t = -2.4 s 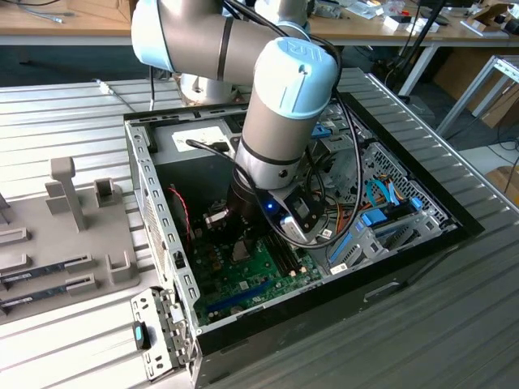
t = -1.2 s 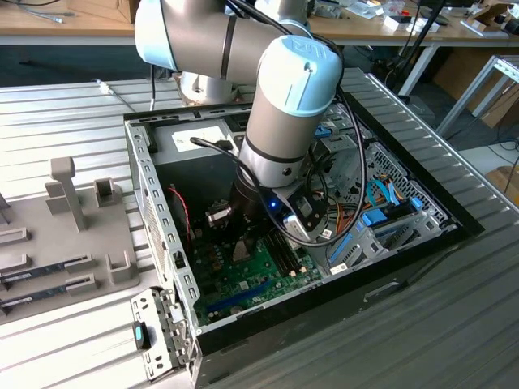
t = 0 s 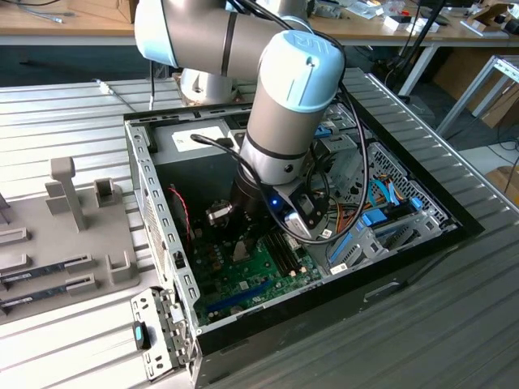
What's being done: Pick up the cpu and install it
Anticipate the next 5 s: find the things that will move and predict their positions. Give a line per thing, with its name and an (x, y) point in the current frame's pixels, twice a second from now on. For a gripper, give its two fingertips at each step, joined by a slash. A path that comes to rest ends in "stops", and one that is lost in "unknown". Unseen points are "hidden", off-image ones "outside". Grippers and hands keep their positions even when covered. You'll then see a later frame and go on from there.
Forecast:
gripper: (250, 245)/(231, 249) (253, 244)/(230, 249) (258, 242)/(225, 249) (253, 244)/(231, 249) (247, 246)/(238, 248) (253, 244)/(253, 244) (262, 239)/(262, 239) (264, 235)/(264, 236) (269, 234)/(269, 234) (270, 234)/(270, 234) (272, 229)/(272, 229)

